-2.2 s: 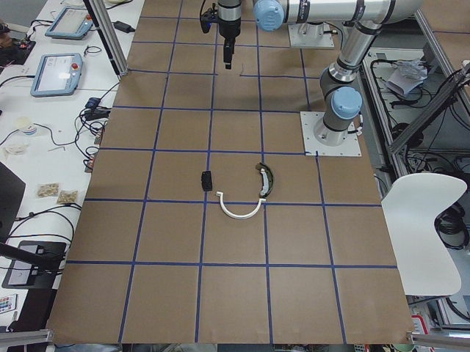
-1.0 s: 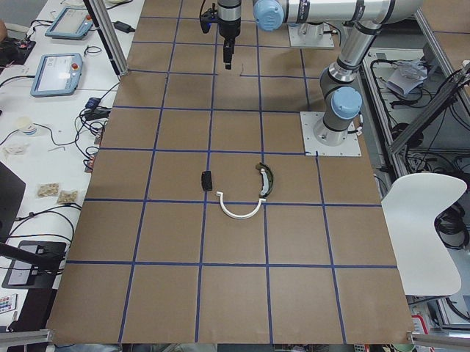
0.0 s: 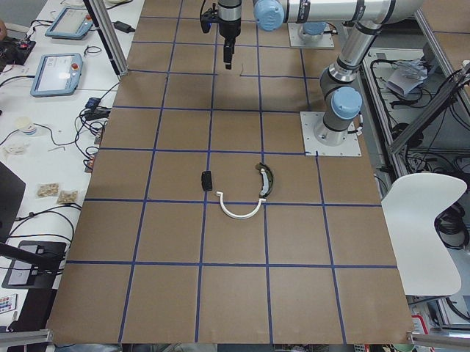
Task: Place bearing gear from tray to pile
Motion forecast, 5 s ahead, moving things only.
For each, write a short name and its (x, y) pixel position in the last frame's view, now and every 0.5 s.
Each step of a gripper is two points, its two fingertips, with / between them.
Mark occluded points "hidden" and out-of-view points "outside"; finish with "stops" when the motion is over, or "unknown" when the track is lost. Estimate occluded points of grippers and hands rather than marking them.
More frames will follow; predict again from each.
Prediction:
small black bearing gear: hidden hidden (215, 49) (212, 72) (212, 73) (213, 73) (213, 73) (213, 73) (213, 73) (213, 73) (208, 87)
robot's left gripper: (229, 70)/(231, 56) (229, 69)/(231, 55) (229, 69)/(232, 55) (228, 70)/(231, 55) (226, 73)/(229, 59) (211, 71)/(214, 58) (208, 73)/(213, 61) (209, 77)/(215, 66) (209, 80)/(215, 69) (212, 78)/(215, 73) (207, 72)/(209, 69)
robot's right gripper: outside (220, 14)/(221, 11) (216, 51)/(217, 48) (215, 53)/(217, 46) (209, 5)/outside outside outside outside outside outside outside

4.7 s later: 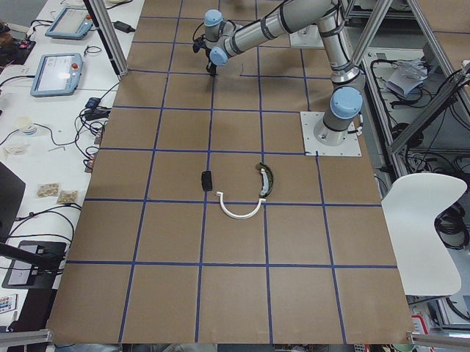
small black bearing gear: (213, 73) (206, 94) (198, 115) (198, 138) (217, 169) (230, 189) stops
small black bearing gear: hidden hidden hidden hidden hidden hidden hidden hidden (222, 24) (220, 38) (219, 50)
robot's left gripper: (212, 76)/(214, 73) (202, 73)/(203, 69) (191, 98)/(192, 94) (202, 144)/(204, 140) (228, 179)/(229, 174) (235, 187)/(236, 182) (232, 191)/(233, 186) (234, 192)/(235, 183) (229, 190)/(232, 174) (216, 171)/(220, 151) (207, 146)/(214, 128)
robot's right gripper: outside outside outside outside outside outside outside outside (222, 29)/(222, 27) (218, 40)/(218, 38) (217, 43)/(217, 40)

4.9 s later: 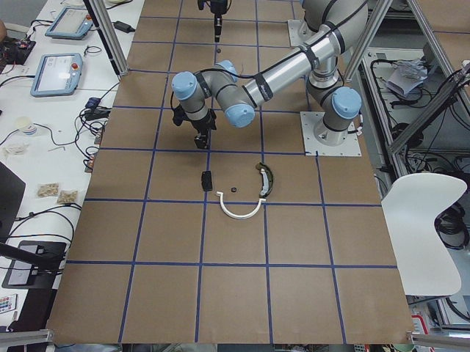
small black bearing gear: (219, 50) hidden hidden hidden (218, 74) (218, 74) (218, 74) (215, 77) (207, 84) (200, 90) (199, 109)
robot's left gripper: (208, 148)/(214, 130) (202, 129)/(208, 113) (201, 101)/(206, 87) (204, 84)/(210, 70) (208, 77)/(214, 65) (214, 77)/(220, 66) (215, 79)/(221, 69) (216, 79)/(220, 71) (217, 77)/(219, 74) (207, 81)/(208, 78) (196, 113)/(197, 109)
robot's right gripper: (218, 43)/(217, 40) (217, 42)/(216, 35) (214, 22)/(212, 15) outside outside stops

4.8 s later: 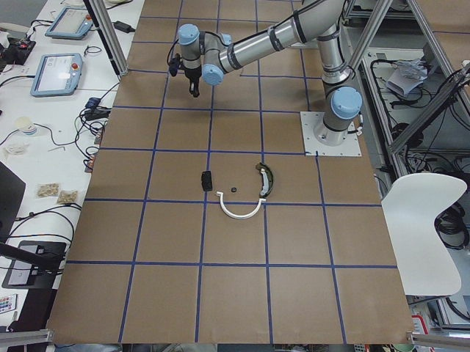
small black bearing gear: (195, 95) (204, 132) (212, 167) (224, 184) (227, 187) (230, 188) stops
robot's left gripper: (196, 98)/(197, 94) (201, 134)/(202, 130) (216, 169)/(217, 164) (229, 184)/(230, 178) (232, 184)/(233, 178) (233, 184)/(234, 179) (233, 185)/(233, 179) (232, 189)/(233, 174) (232, 189)/(232, 171) (220, 175)/(222, 156) (205, 124)/(208, 106)

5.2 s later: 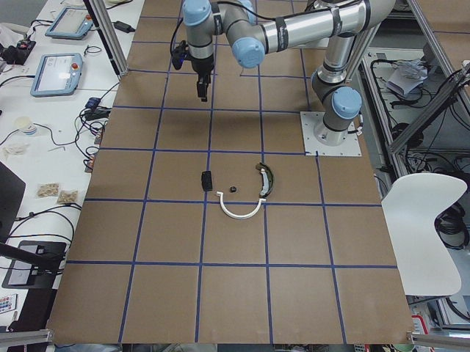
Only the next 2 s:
robot's left gripper: (206, 99)/(209, 83) (221, 68)/(224, 52) (227, 65)/(229, 49) stops

